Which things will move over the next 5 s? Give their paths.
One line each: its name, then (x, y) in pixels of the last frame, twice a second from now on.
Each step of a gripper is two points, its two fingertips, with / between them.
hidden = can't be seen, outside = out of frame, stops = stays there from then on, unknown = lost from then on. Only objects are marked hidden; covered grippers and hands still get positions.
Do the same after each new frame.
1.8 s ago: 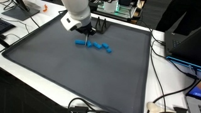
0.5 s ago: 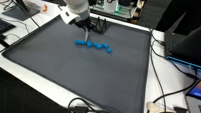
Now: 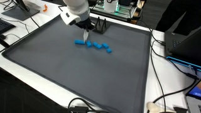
white cutter blade: (86, 35) (88, 30) (95, 19) (97, 17) (99, 16) (100, 15) (99, 17) (99, 20) (98, 23) (97, 24) (97, 25)
gripper: (87, 31)/(87, 31) (89, 25)/(90, 25) (97, 14)/(98, 15) (101, 12)/(101, 12) (101, 12)/(102, 12) (102, 12)/(102, 12) (105, 14)/(105, 14) (104, 18)/(104, 19) (101, 22)/(101, 22) (100, 23)/(100, 24) (100, 25)/(99, 25)

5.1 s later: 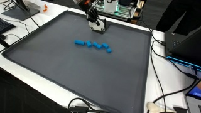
gripper: (99, 25)/(99, 25) (99, 25)/(99, 25) (100, 26)/(99, 26) (100, 25)/(100, 26) (100, 26)/(100, 26) (102, 26)/(101, 27) (102, 24)/(100, 29) (102, 21)/(98, 28) (100, 18)/(97, 25) (98, 12)/(96, 18) (93, 3)/(94, 9)

